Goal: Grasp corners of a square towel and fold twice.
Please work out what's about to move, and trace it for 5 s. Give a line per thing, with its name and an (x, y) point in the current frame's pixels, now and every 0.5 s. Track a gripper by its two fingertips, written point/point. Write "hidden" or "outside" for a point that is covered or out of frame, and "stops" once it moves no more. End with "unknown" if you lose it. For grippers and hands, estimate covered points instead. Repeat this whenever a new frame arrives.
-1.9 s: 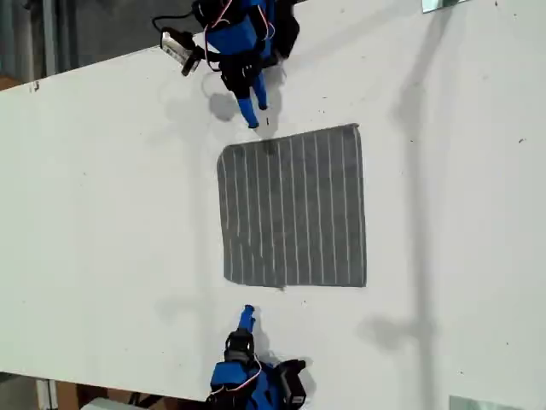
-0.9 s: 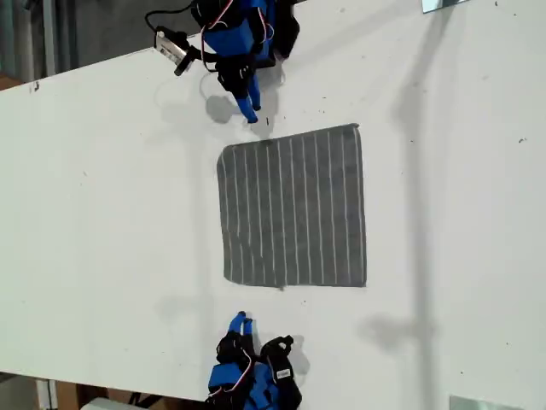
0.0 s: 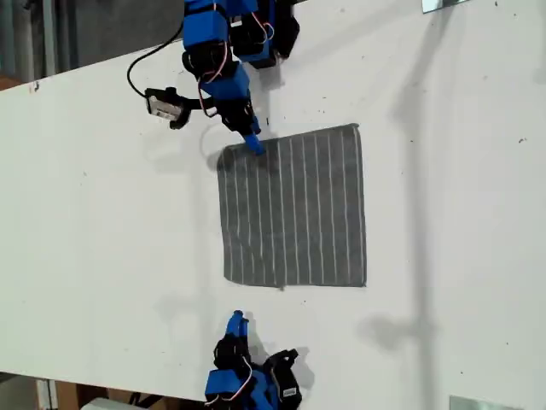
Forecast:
robot's left gripper: (247, 318)/(245, 313) (265, 319)/(264, 314) (274, 318)/(273, 311) (286, 313)/(286, 305) (296, 311)/(296, 303) (298, 311)/(299, 303) (330, 289)/(333, 282) (350, 279)/(355, 270) (354, 280)/(361, 270) (363, 281)/(370, 268) (362, 282)/(368, 272)
robot's right gripper: (254, 138)/(254, 123) (285, 126)/(279, 105) (327, 121)/(318, 101) (335, 125)/(327, 105) (351, 136)/(342, 119) (353, 143)/(353, 143) stops

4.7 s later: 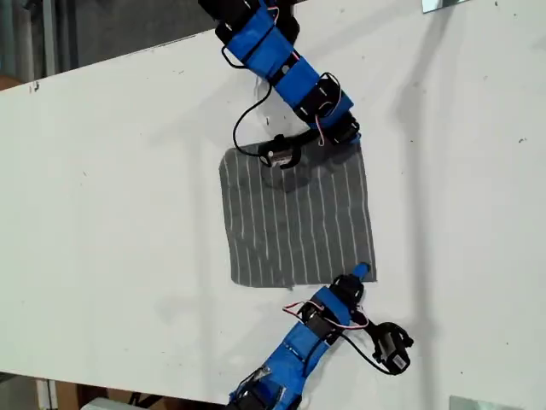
gray striped towel: (298, 212) (297, 213) (297, 215) (294, 218) (286, 219) (271, 218) (259, 220) (253, 225) stops
robot's left gripper: (363, 282)/(370, 269) (362, 282)/(363, 281) (367, 279)/(367, 279) (360, 284)/(360, 284) (330, 277)/(330, 276) (287, 272)/(287, 272) (252, 282)/(252, 282) (235, 288)/(235, 288) (246, 290)/(246, 290) (254, 294)/(254, 294) (251, 299)/(252, 290)
robot's right gripper: (352, 142)/(352, 142) (352, 142)/(352, 142) (349, 141)/(349, 141) (340, 144)/(340, 143) (311, 150)/(311, 150) (272, 160)/(272, 160) (239, 164)/(239, 163) (232, 167)/(231, 167) (244, 165)/(244, 164) (253, 162)/(251, 157) (249, 161)/(245, 147)

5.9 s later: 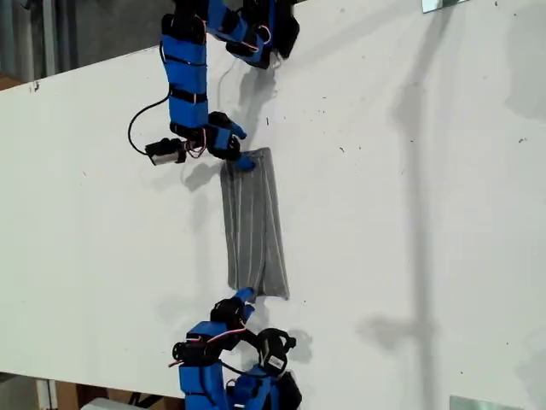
gray striped towel: (254, 225) (254, 229) (254, 229) (255, 208) (255, 184) (252, 183) (254, 204) (254, 211) (255, 216) stops
robot's left gripper: (250, 300)/(251, 291) (255, 308)/(255, 299) (257, 321)/(253, 314) (260, 317)/(256, 309) stops
robot's right gripper: (242, 143)/(237, 121) (247, 156)/(243, 136) (251, 152)/(248, 132) (260, 133)/(259, 130) (250, 114)/(250, 114) (227, 135)/(227, 135) (224, 192)/(224, 191) (225, 217)/(225, 217) (234, 231)/(226, 222) (210, 206)/(203, 190) (248, 129)/(247, 117)

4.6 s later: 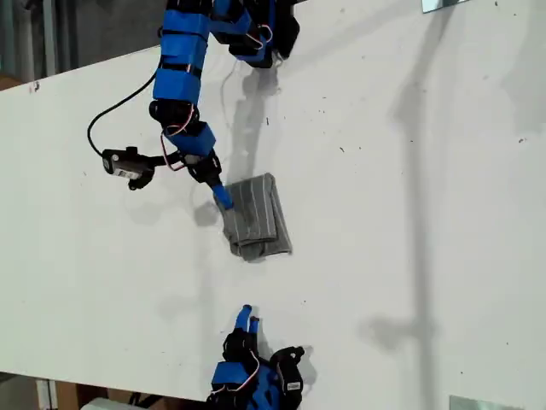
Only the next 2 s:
robot's left gripper: (256, 316)/(252, 308) (256, 315)/(252, 308) (264, 315)/(262, 307) (281, 317)/(286, 312) (281, 316)/(285, 313)
robot's right gripper: (217, 191)/(211, 173) (251, 126)/(251, 115) (267, 111)/(270, 96) stops

